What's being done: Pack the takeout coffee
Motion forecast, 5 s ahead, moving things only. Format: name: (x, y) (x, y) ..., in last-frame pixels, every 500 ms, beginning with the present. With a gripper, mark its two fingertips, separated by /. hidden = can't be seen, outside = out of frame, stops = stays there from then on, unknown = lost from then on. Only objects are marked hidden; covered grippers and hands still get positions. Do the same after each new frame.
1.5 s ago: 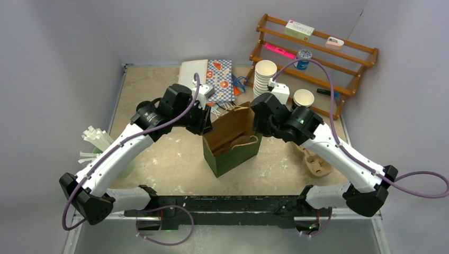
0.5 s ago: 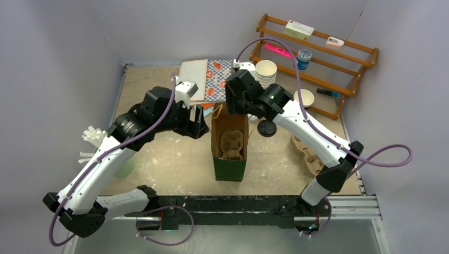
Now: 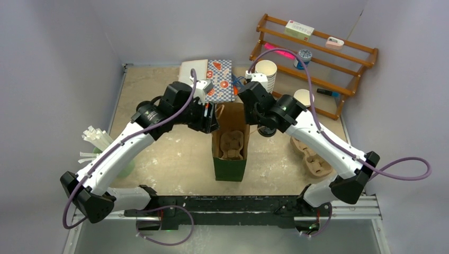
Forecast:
green paper bag: (229, 142) (213, 134) (196, 125) (184, 119) stops
brown pulp cup carrier: (232, 145) (216, 137) (200, 128) (188, 122) stops
black paper coffee cup: (265, 73) (265, 73) (265, 73) (265, 73) (265, 73) (265, 73) (265, 73) (265, 73) (265, 71) (267, 59) (271, 62)
robot's left gripper: (209, 122)/(219, 127) (199, 117)/(200, 118) (176, 108)/(177, 108) (158, 94)/(168, 94) (165, 63)/(185, 65) (239, 58)/(248, 67) (257, 61)/(262, 73) (254, 58)/(264, 71) (247, 60)/(259, 72) (249, 64)/(260, 75) (251, 53)/(265, 69)
robot's right gripper: (247, 116)/(252, 115) (231, 101)/(231, 101) (208, 90)/(209, 90) (223, 69)/(238, 68) (279, 56)/(290, 60) (276, 67)/(284, 70) (275, 65)/(282, 68) (275, 70)/(276, 70) (275, 69)/(275, 69) (277, 59)/(277, 59) (290, 48)/(290, 48)

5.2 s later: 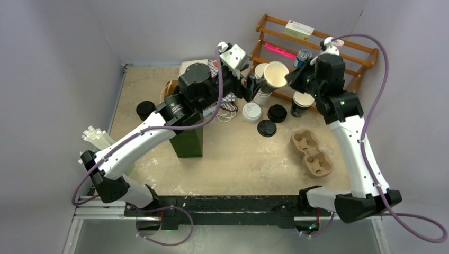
green paper bag: (184, 119) (184, 119) (184, 119) (176, 116) stops
black paper coffee cup: (273, 77) (254, 134) (246, 146) (239, 148) (234, 149) stops
robot's left gripper: (249, 64)/(265, 79) (243, 157)/(256, 169) (213, 157)/(227, 162) (199, 151)/(215, 153) (194, 149)/(210, 152) (205, 153)/(220, 161) (210, 159)/(223, 170) stops
robot's right gripper: (287, 76)/(287, 76) (265, 129)/(265, 129) (256, 138)/(256, 138) (246, 141)/(246, 141) (239, 142)/(246, 141) (248, 127)/(269, 127) (254, 125)/(273, 127) (256, 125)/(275, 128) (259, 124)/(277, 126) (261, 123)/(277, 126) (261, 120)/(276, 123)

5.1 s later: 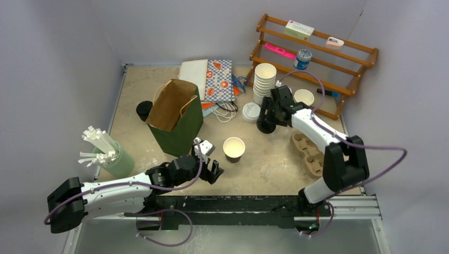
black cup lid: (266, 125) (253, 137) (242, 145) (235, 148) stops
robot's left gripper: (211, 159)/(223, 169) (209, 160)/(221, 169) (211, 158)/(219, 162) (214, 156)/(221, 159) (216, 154)/(222, 157) (216, 154)/(222, 157) (216, 154)/(222, 156) (216, 153)/(222, 156) (215, 153)/(221, 156) (214, 152)/(221, 155) (214, 140)/(229, 149)
robot's right gripper: (260, 119)/(275, 122) (246, 134)/(261, 133) (233, 141)/(247, 137) (229, 145)/(243, 139) (224, 146)/(239, 139) (224, 147)/(240, 139) (224, 147)/(241, 138) (224, 148)/(240, 140) (223, 148)/(241, 139) (223, 143)/(241, 136) (230, 140)/(246, 135)

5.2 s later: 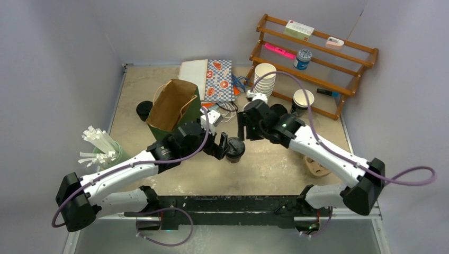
robot's left gripper: (216, 136)/(231, 147) (231, 125)/(243, 143) (233, 132)/(244, 149) (231, 135)/(243, 152) (232, 135)/(244, 152) (229, 135)/(243, 152) stops
robot's right gripper: (239, 134)/(255, 132) (249, 131)/(262, 131) (252, 134)/(262, 136) (250, 133)/(260, 134) (250, 133)/(261, 134) (250, 134)/(261, 135) (247, 136)/(255, 137) (244, 140)/(250, 141) (243, 140)/(249, 141) (241, 142)/(247, 143) (240, 143)/(245, 144)

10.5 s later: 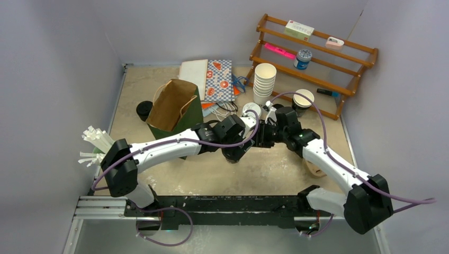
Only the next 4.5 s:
robot's left gripper: (228, 140)/(241, 155) (226, 138)/(241, 154) (217, 135)/(226, 141) (218, 144)/(224, 145) (222, 145)/(226, 147) stops

